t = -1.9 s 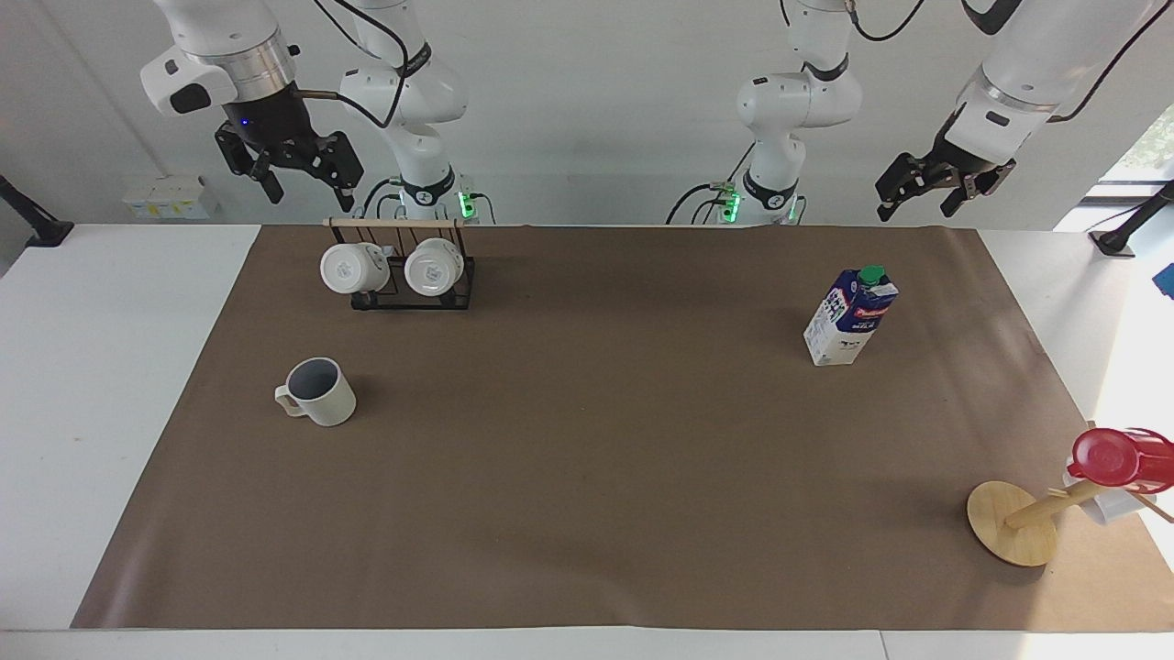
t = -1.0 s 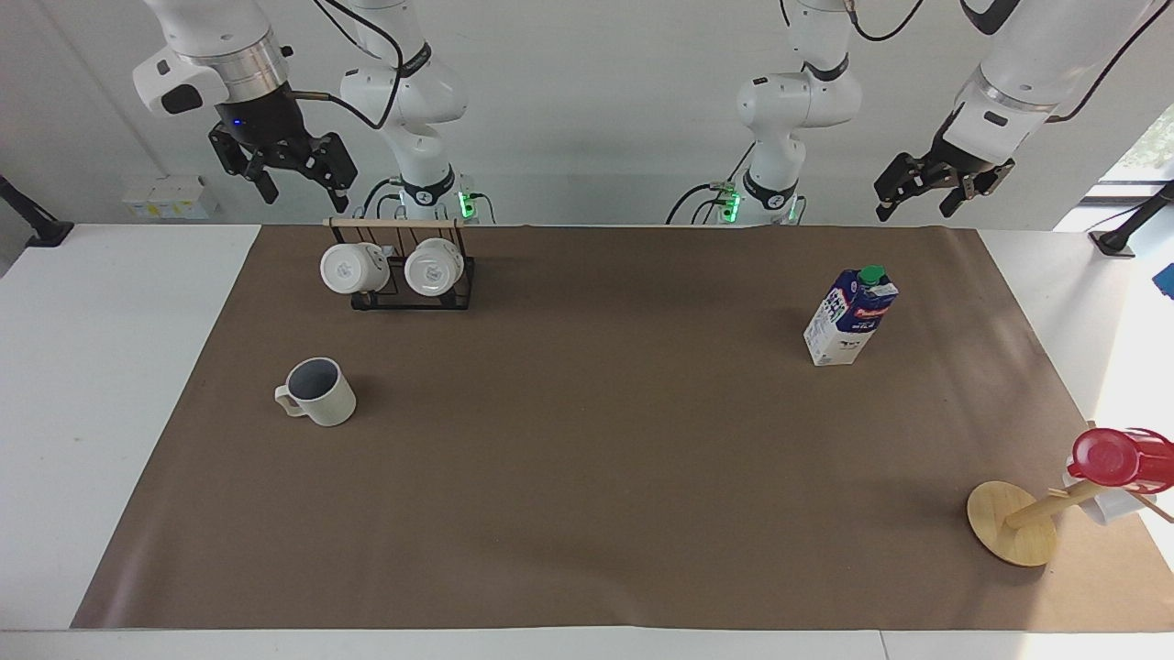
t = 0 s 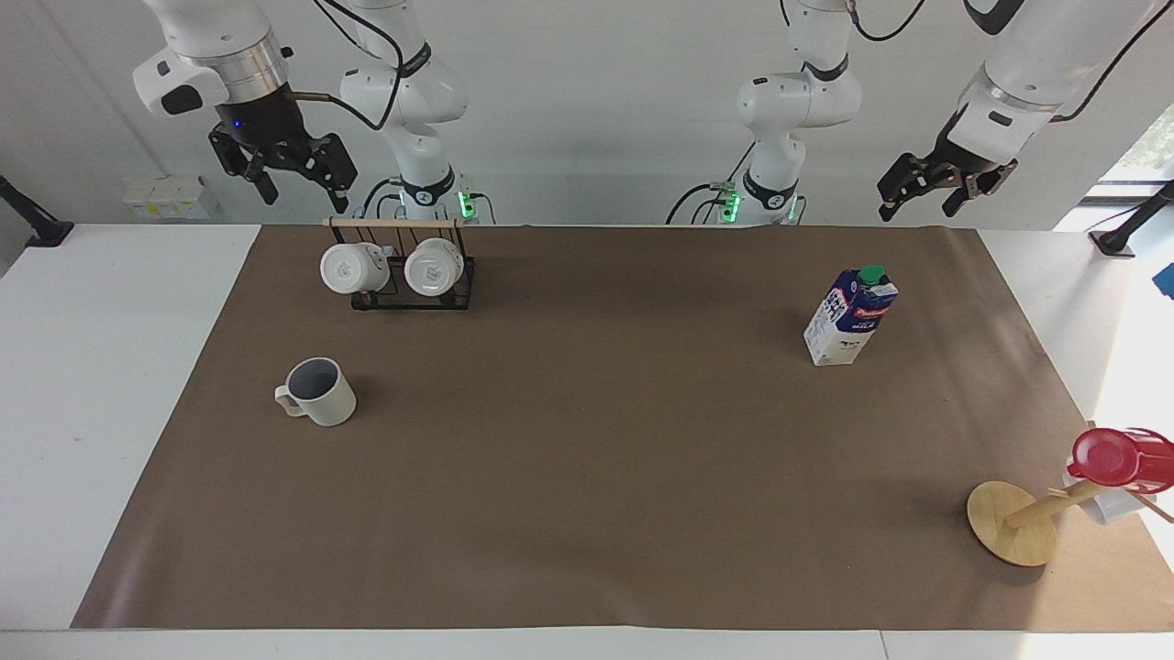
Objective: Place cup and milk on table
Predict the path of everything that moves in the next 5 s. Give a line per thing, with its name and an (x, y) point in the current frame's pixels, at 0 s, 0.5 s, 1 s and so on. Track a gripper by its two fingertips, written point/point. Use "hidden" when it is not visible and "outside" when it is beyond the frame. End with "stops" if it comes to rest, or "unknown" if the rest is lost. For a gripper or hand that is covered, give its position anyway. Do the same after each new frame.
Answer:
robot's left gripper: (888, 216)/(946, 212) (888, 216)/(946, 212) (888, 216)/(946, 212) (888, 216)/(946, 212) (887, 216)/(945, 212) (885, 214)/(944, 210) (875, 215)/(931, 213) (859, 249)/(912, 247) (851, 270)/(902, 268) (844, 280)/(894, 279) (846, 281)/(894, 280)
robot's right gripper: (274, 200)/(340, 208) (269, 227)/(335, 237) (267, 231)/(334, 240) (266, 241)/(333, 248) (278, 277)/(344, 282) (283, 324)/(344, 326) (296, 358)/(353, 359) (306, 375)/(361, 376) (320, 390)/(368, 391) (336, 393)/(356, 393) (343, 393)/(345, 393)

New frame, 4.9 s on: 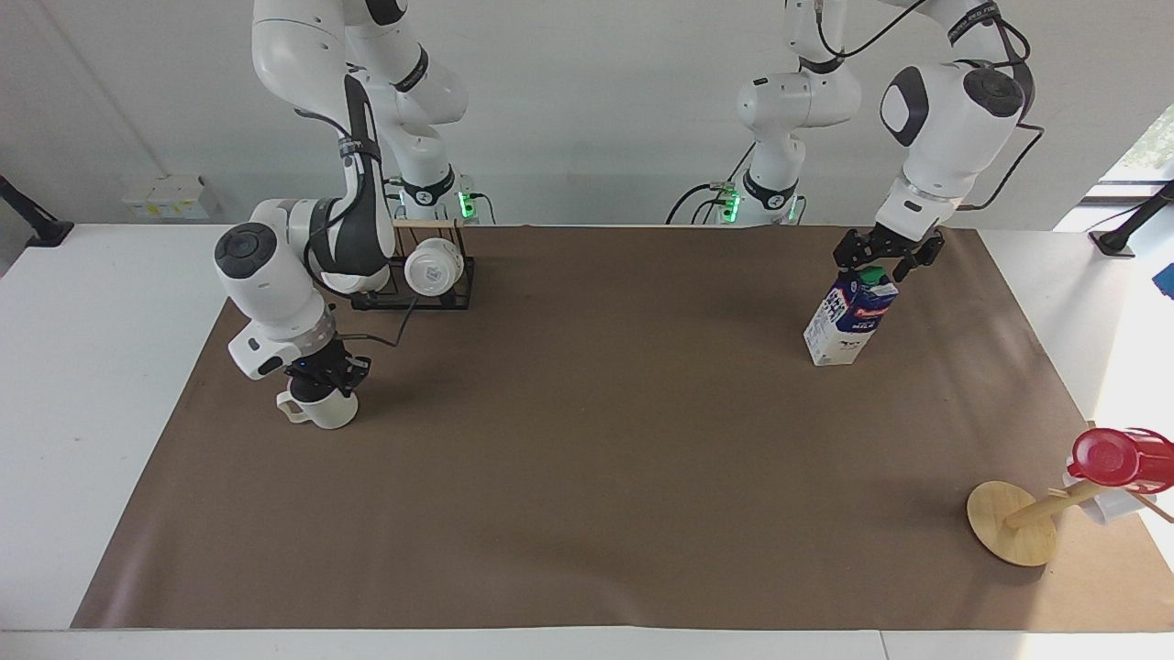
white mug with dark interior: (321, 396) (337, 390) (410, 376) (508, 352) (585, 340) (619, 327) (623, 332) stops
blue and white milk carton: (849, 317) (849, 317) (849, 317) (849, 317) (851, 319) (857, 321) (834, 314) (804, 308) (776, 302) (738, 298) (717, 307)
robot's left gripper: (845, 281)/(895, 280) (849, 284)/(888, 284) (852, 288)/(886, 288) (853, 293)/(889, 294) (858, 296)/(885, 296) (865, 295)/(889, 296) (843, 286)/(866, 286) (816, 277)/(840, 276) (786, 272)/(810, 272) (741, 264)/(764, 264) (714, 288)/(737, 287)
robot's right gripper: (343, 393)/(346, 393) (355, 387)/(357, 388) (436, 374)/(439, 375) (535, 348)/(538, 349) (610, 339)/(612, 340) (644, 329)/(646, 330) (641, 334)/(647, 336) (625, 326)/(666, 338) (550, 306)/(603, 322) (425, 279)/(481, 293) (326, 255)/(386, 267)

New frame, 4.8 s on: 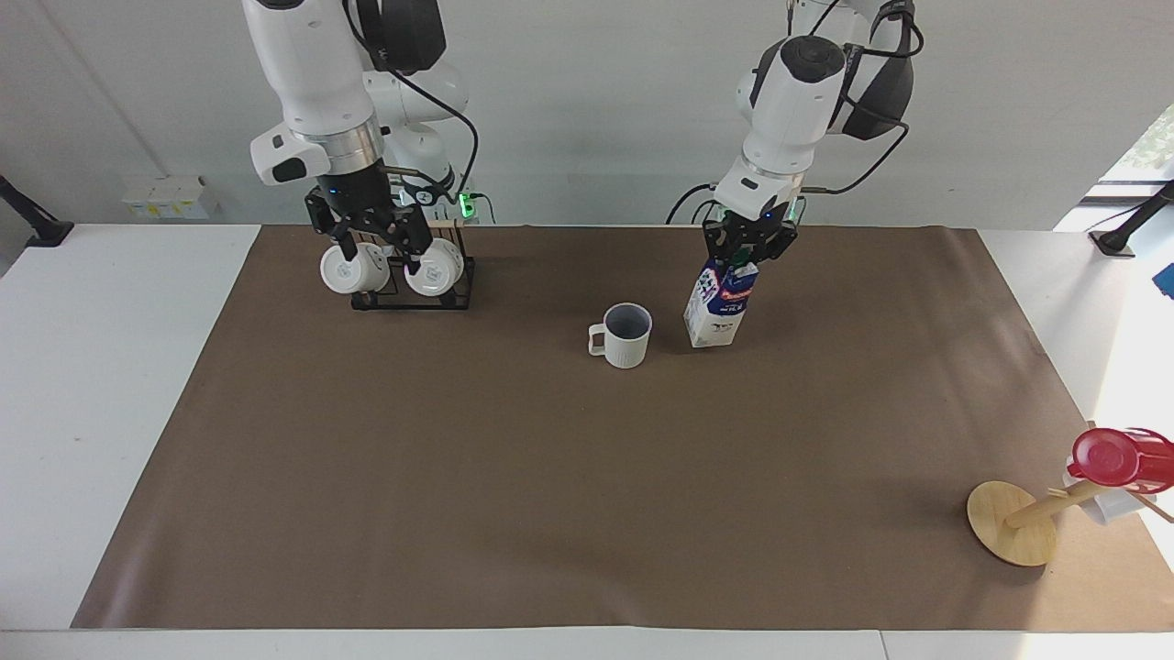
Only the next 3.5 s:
blue and white milk carton: (721, 301) (710, 317) stops
robot's left gripper: (722, 275)/(745, 275) (712, 293)/(735, 292) (711, 294)/(734, 294) (707, 300)/(730, 300) (694, 295)/(745, 294) (715, 275)/(769, 274) (815, 256)/(874, 255) (864, 234)/(924, 235)
robot's right gripper: (353, 258)/(411, 271) (316, 255)/(377, 265) stops

